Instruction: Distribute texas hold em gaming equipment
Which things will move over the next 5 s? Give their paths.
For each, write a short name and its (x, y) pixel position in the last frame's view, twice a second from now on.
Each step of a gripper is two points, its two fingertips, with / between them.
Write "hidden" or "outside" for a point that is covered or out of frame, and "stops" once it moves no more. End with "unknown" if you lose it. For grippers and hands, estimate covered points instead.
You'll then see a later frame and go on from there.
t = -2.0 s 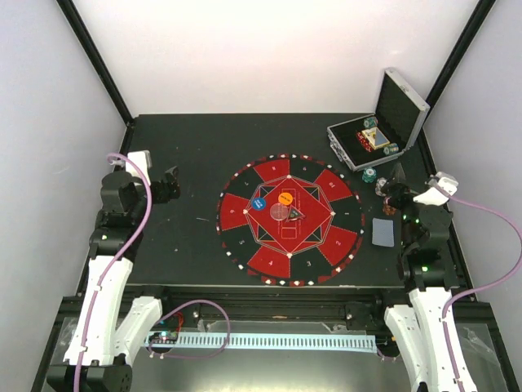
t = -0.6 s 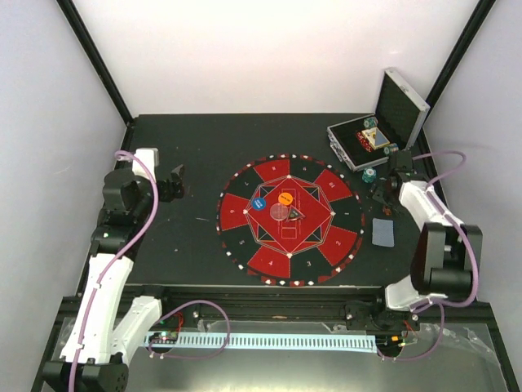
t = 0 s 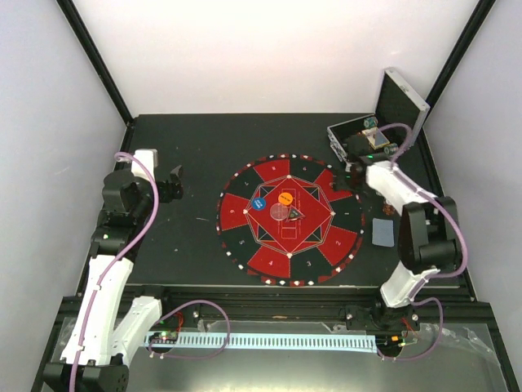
clear round dealer button: (279, 212) (279, 212) (279, 212) (280, 212) (279, 228) (286, 244) (287, 248) stops
robot's right gripper: (335, 186)/(358, 188) (272, 196)/(293, 189) (269, 211)/(287, 203) (271, 215)/(287, 208) (269, 229)/(283, 221) (281, 249)/(296, 241) (277, 254)/(298, 243) (278, 220)/(304, 210) (282, 220)/(309, 215) (283, 218)/(307, 216) (288, 221)/(307, 219)

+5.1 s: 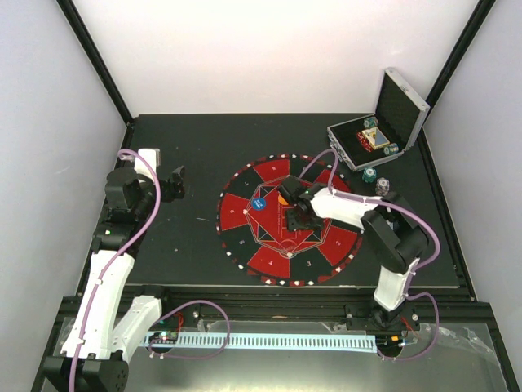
black triangular all-in marker: (302, 223) (311, 238) (309, 245) stops
blue small blind button: (259, 203) (259, 203) (259, 203) (259, 203) (259, 203) (259, 203) (251, 207) (245, 209) stops
robot's right gripper: (293, 225)/(312, 223) (303, 241)/(322, 240) (300, 250)/(321, 247) (287, 221)/(313, 217) (257, 200)/(273, 196) (254, 202)/(268, 199) (247, 205)/(259, 202) (241, 210)/(253, 206) (256, 190)/(272, 186) (256, 201)/(273, 196) (264, 201)/(280, 197)

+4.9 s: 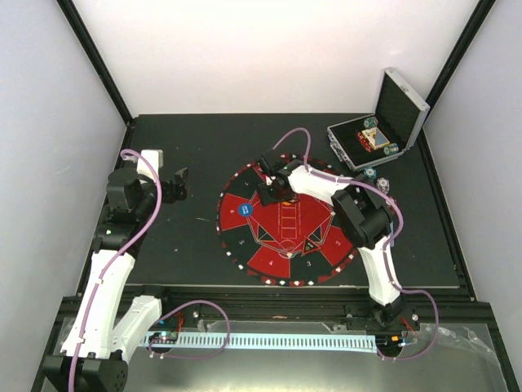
orange big blind button: (285, 198) hidden hidden hidden hidden hidden hidden hidden hidden (318, 186) (318, 186)
robot's right gripper: (263, 201)/(279, 197) (286, 201)/(303, 199) (298, 202)/(316, 201) (305, 208)/(322, 207) (308, 202)/(324, 202) (309, 196)/(323, 196) (310, 192)/(323, 193) (312, 189)/(326, 190) (308, 188)/(331, 188) (376, 193)/(402, 204) (381, 194)/(403, 203)

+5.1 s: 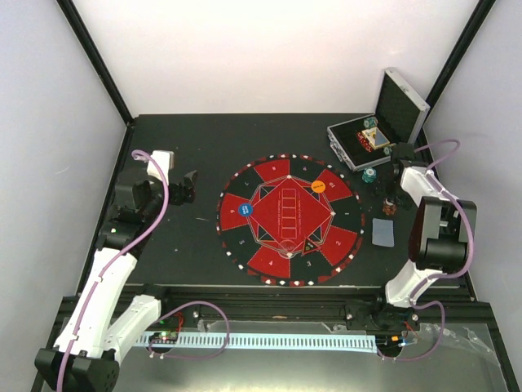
small stack of brown poker chips: (391, 203) (391, 203) (391, 203) (390, 200) hidden hidden (328, 173) stops
robot's right gripper: (381, 195)/(402, 203) (381, 200)/(397, 206) (383, 202)/(395, 206) (385, 199)/(396, 203) (350, 175)/(361, 177) (329, 170)/(339, 170) (322, 174)/(333, 174) (322, 175)/(339, 175) (372, 191)/(394, 197) (374, 201)/(396, 207) (379, 202)/(399, 209)

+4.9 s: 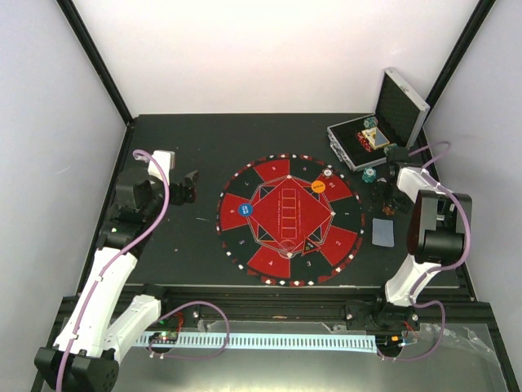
small stack of brown poker chips: (390, 206) (390, 206) (390, 206) (390, 205) (389, 202) (387, 202) hidden hidden hidden hidden (294, 265)
robot's right gripper: (378, 201)/(399, 208) (382, 203)/(398, 208) (383, 205)/(396, 210) (384, 205)/(395, 209) (386, 201)/(397, 205) (373, 201)/(384, 204) (334, 186)/(345, 187) (309, 227)/(320, 224) (294, 255)/(306, 251) (287, 270)/(299, 266) (285, 271)/(302, 265)

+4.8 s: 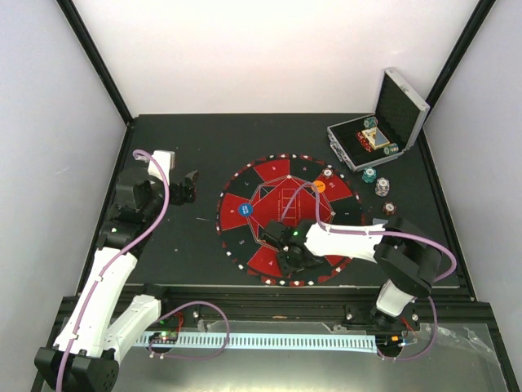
robot's right gripper: (285, 270)/(301, 265) (288, 250)/(310, 243) (360, 198)/(381, 205) (378, 197)/(398, 206) (381, 208)/(399, 216) (380, 207)/(397, 214) (381, 206)/(393, 211) (380, 206)/(390, 210) (359, 205)/(370, 207) (306, 190)/(317, 189) (251, 204)/(261, 200)

